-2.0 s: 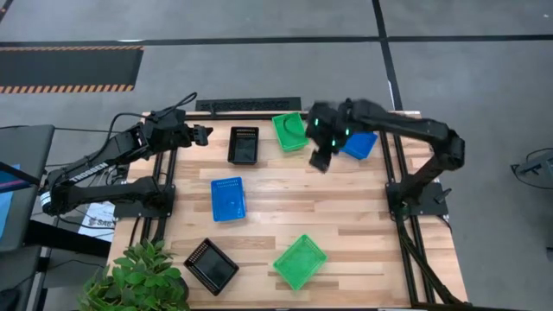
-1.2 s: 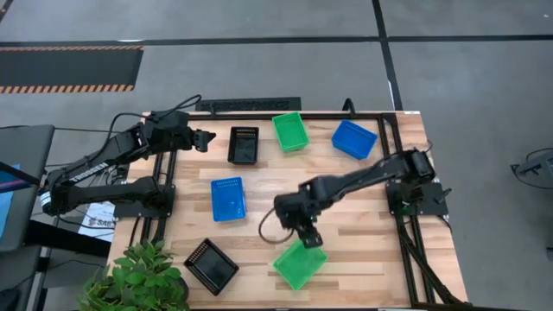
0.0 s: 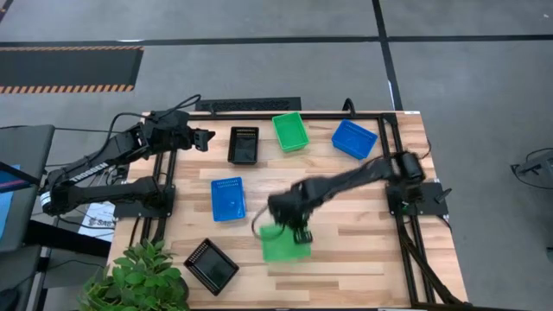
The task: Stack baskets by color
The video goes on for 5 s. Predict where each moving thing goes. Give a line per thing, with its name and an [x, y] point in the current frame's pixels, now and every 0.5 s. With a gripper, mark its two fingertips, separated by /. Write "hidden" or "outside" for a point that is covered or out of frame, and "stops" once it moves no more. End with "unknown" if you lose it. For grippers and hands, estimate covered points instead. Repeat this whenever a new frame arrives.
green plastic basket: [285, 243] [284, 131] [287, 125] [291, 120] [291, 120] [290, 122] [289, 122] [289, 123] [289, 123] [287, 127] [286, 127]
robot's right gripper: [292, 227]/[292, 227] [297, 136]/[297, 136] [298, 125]/[298, 125] [304, 123]/[304, 123] [304, 125]/[304, 125] [303, 127]/[303, 127] [301, 128]/[302, 128] [303, 128]/[304, 127] [303, 128]/[305, 128] [299, 132]/[302, 131] [299, 131]/[300, 131]

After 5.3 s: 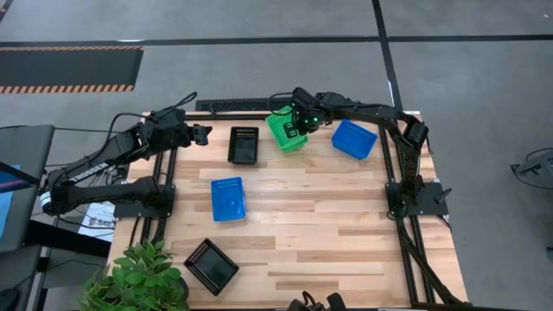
blue plastic basket: [228, 199] [228, 199] [228, 199] [228, 199] [228, 199] [250, 203] [253, 204] [253, 204] [253, 204] [258, 209] [287, 173]
robot's left gripper: [204, 127]/[211, 127] [204, 127]/[211, 127] [204, 127]/[211, 127] [203, 165]/[208, 168] [197, 185]/[204, 189] [230, 191]/[236, 195] [274, 192]/[277, 195] [236, 175]/[239, 178] [215, 164]/[224, 170] [204, 156]/[214, 162] [204, 155]/[214, 161]
robot's right gripper: [298, 131]/[301, 130] [293, 133]/[301, 130] [295, 129]/[304, 126] [300, 170]/[306, 163] [301, 184]/[307, 175] [312, 174]/[319, 166] [310, 169]/[317, 161] [292, 179]/[301, 172] [268, 196]/[278, 189] [265, 208]/[273, 204] [283, 174]/[283, 174]

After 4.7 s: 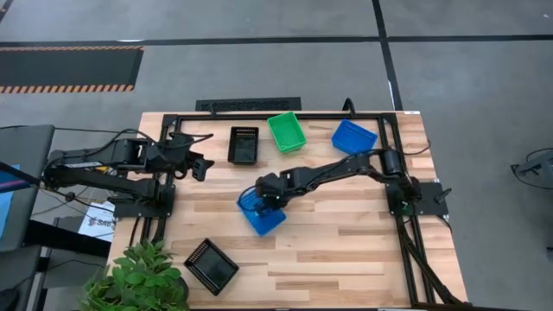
blue plastic basket: [261, 212] [304, 148] [334, 137] [356, 129] [349, 131] [343, 133] [337, 136] [338, 139] [340, 143] [339, 143] [335, 140]
blue plastic basket: [354, 139] [354, 139] [354, 139] [353, 139] [348, 140] [344, 142] [340, 143] [340, 144] [340, 145] [340, 145] [336, 142]
robot's left gripper: [204, 156]/[213, 162] [204, 154]/[214, 160] [202, 150]/[213, 154] [201, 147]/[212, 150] [200, 146]/[212, 150] [200, 145]/[211, 148] [199, 145]/[211, 147] [199, 145]/[211, 147] [202, 152]/[213, 154] [204, 155]/[214, 159] [204, 155]/[214, 159]
robot's right gripper: [269, 205]/[270, 205] [310, 143]/[310, 142] [359, 111]/[359, 111] [365, 122]/[365, 122] [361, 128]/[361, 128] [348, 131]/[348, 130] [345, 132]/[346, 132] [346, 137]/[348, 136] [342, 127]/[348, 123] [348, 165]/[354, 160] [336, 158]/[342, 154]

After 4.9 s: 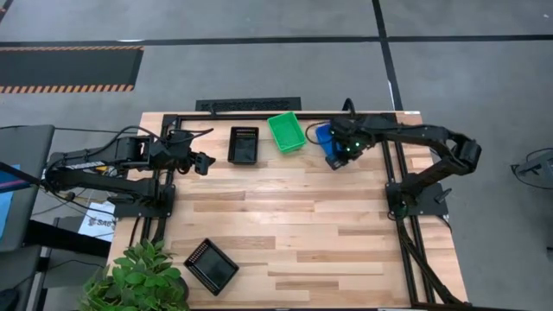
blue plastic basket: [337, 143] [329, 131] stops
blue plastic basket: [338, 144] [330, 133] stops
black plastic basket: [212, 266] [212, 266] [210, 265] [209, 265] [211, 259] [224, 232] [237, 206] [237, 206] [237, 206] [253, 206] [282, 207]
robot's left gripper: [204, 155]/[214, 159] [207, 169]/[215, 175] [200, 220]/[203, 233] [192, 243]/[197, 255] [191, 239]/[199, 249] [215, 208]/[224, 217] [257, 174]/[264, 179] [247, 171]/[251, 179] [198, 188]/[206, 198] [227, 197]/[234, 206] [281, 189]/[286, 197]
robot's right gripper: [339, 163]/[346, 159] [331, 154]/[337, 151] [325, 164]/[331, 160] [327, 166]/[333, 161] [328, 168]/[334, 164] [328, 168]/[333, 163] [326, 167]/[331, 162] [305, 167]/[310, 163] [301, 174]/[306, 170] [301, 177]/[306, 173] [306, 181]/[311, 178]

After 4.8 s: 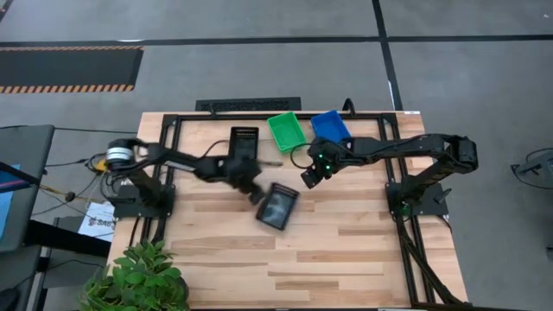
black plastic basket: [277, 206] [289, 209] [296, 212] stops
robot's left gripper: [260, 188]/[266, 196] [279, 183]/[282, 194] [247, 176]/[250, 189] [224, 180]/[227, 194] [219, 175]/[223, 190] [234, 188]/[231, 202] [218, 167]/[221, 182] [168, 122]/[176, 130] [154, 128]/[161, 133] [156, 135]/[163, 138] [156, 134]/[163, 137]
robot's right gripper: [304, 180]/[309, 176] [306, 186]/[309, 180] [289, 190]/[290, 179] [286, 199]/[283, 188] [277, 190]/[276, 179] [274, 173]/[272, 161] [286, 159]/[286, 148] [289, 189]/[286, 178] [287, 196]/[284, 184] [292, 201]/[288, 189] [295, 203]/[292, 192]

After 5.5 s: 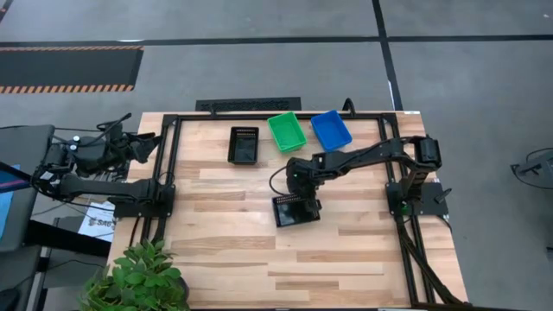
black plastic basket: [296, 209] [277, 172] [251, 124] [244, 133] [248, 132] [246, 134] stops
robot's right gripper: [297, 197]/[296, 193] [280, 180]/[280, 179] [261, 127]/[261, 127] [256, 141]/[256, 141] [257, 141]/[257, 141] [258, 142]/[258, 142] [257, 140]/[257, 140] [254, 141]/[255, 142] [251, 144]/[252, 144] [255, 144]/[256, 144] [254, 143]/[258, 144]

